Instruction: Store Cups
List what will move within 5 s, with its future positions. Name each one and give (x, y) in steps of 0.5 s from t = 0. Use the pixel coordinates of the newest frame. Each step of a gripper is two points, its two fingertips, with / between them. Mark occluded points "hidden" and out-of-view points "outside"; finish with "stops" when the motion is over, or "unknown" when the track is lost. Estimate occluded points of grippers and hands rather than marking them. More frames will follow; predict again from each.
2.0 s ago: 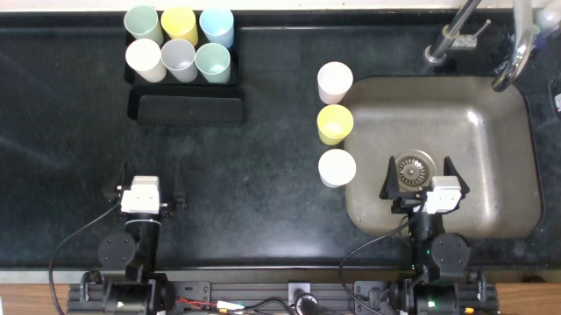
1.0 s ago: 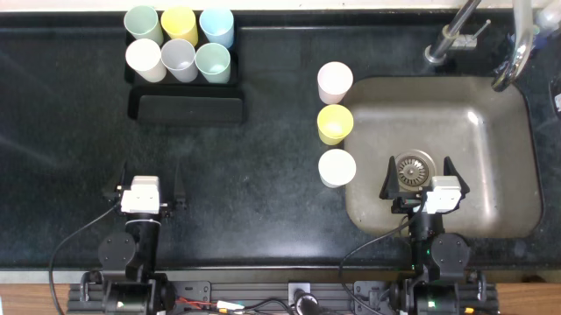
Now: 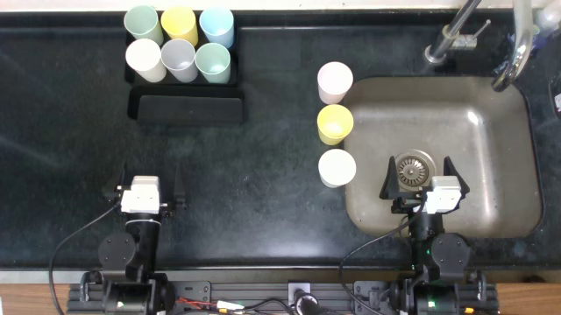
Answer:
left gripper: (124, 161)/(179, 159) (124, 161)/(179, 159) (124, 161)/(179, 159) (124, 161)/(179, 159) (124, 161)/(179, 159) (126, 161)/(179, 159) (128, 161)/(181, 158) (267, 48)/(288, 81) (343, 72)/(302, 79) (335, 74)/(301, 84) (334, 79)/(302, 88)

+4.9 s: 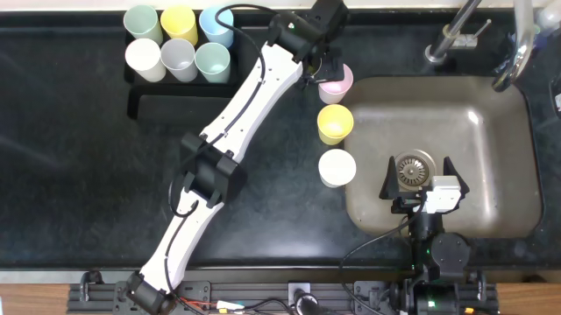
pink cup: (335, 82) (335, 82) (330, 81) (215, 21) (162, 59) (136, 86) (146, 90) (151, 94) (151, 95) hidden (148, 95)
left gripper: (334, 78)/(302, 88) (334, 81)/(302, 90) (322, 84)/(315, 88) (206, 26)/(197, 33) (154, 61)/(146, 68) (129, 88)/(122, 94) (139, 91)/(132, 96) (143, 94)/(137, 100) (151, 93)/(133, 108) (204, 84)/(173, 106) (305, 101)/(266, 118)

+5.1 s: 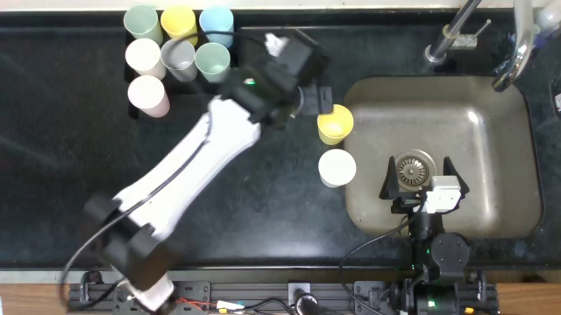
yellow cup: (335, 124) (335, 124) (330, 122) (286, 101) (185, 75) (180, 87) (184, 95) stops
left gripper: (328, 108)/(289, 123) (330, 117)/(295, 128) (323, 123)/(304, 129) (277, 103)/(269, 107) (178, 78)/(171, 83) (174, 89)/(167, 95) (179, 97)/(172, 102) (182, 98)/(172, 105) (193, 91)/(160, 121) (175, 114)/(168, 140) (135, 161)/(187, 157)

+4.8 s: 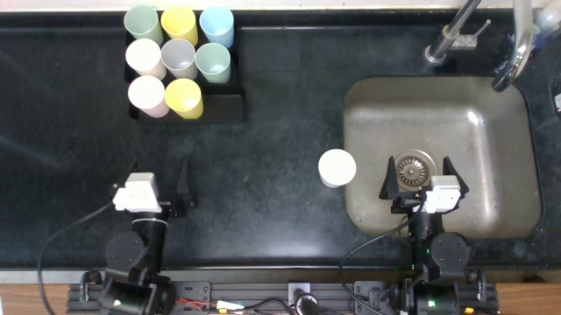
white cup: (337, 168) (337, 168) (337, 168) (337, 168) (337, 168) (337, 168) (337, 168) (337, 168) (314, 128) (273, 74) (233, 76)
right gripper: (392, 157)/(447, 157) (392, 157)/(447, 157) (392, 157)/(447, 157) (392, 157)/(447, 157) (395, 166)/(453, 165) (365, 168)/(411, 156) (341, 165)/(375, 145) (341, 161)/(362, 149) (321, 120)/(332, 113) (285, 67)/(294, 63) (240, 69)/(249, 64)

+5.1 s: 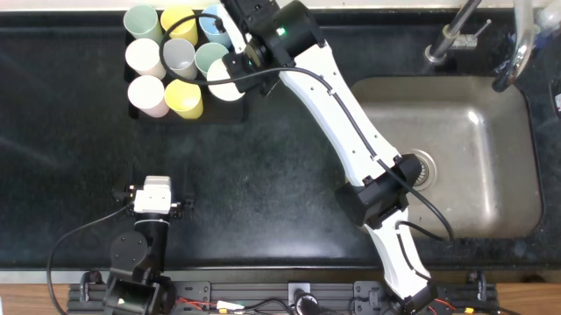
white cup: (227, 79) (231, 90) (229, 91) (228, 92) stops
right gripper: (232, 72)/(241, 66) (236, 84)/(244, 79) (235, 86)/(243, 80) (232, 89)/(244, 81) (228, 94)/(249, 79) (224, 100)/(254, 78) (294, 42)/(331, 18) (410, 121)/(460, 90) (378, 179)/(435, 169) (384, 164)/(442, 158) (393, 157)/(451, 155)

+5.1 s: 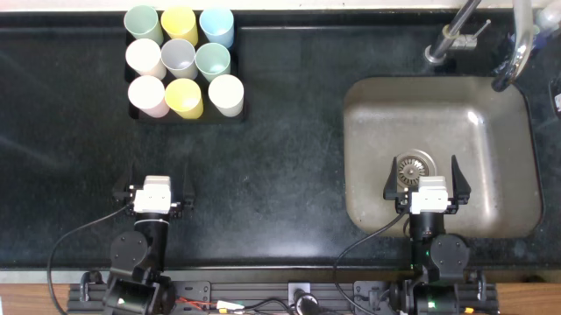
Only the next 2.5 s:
left gripper: (133, 161)/(187, 159) (133, 161)/(187, 159) (117, 161)/(172, 157) stops

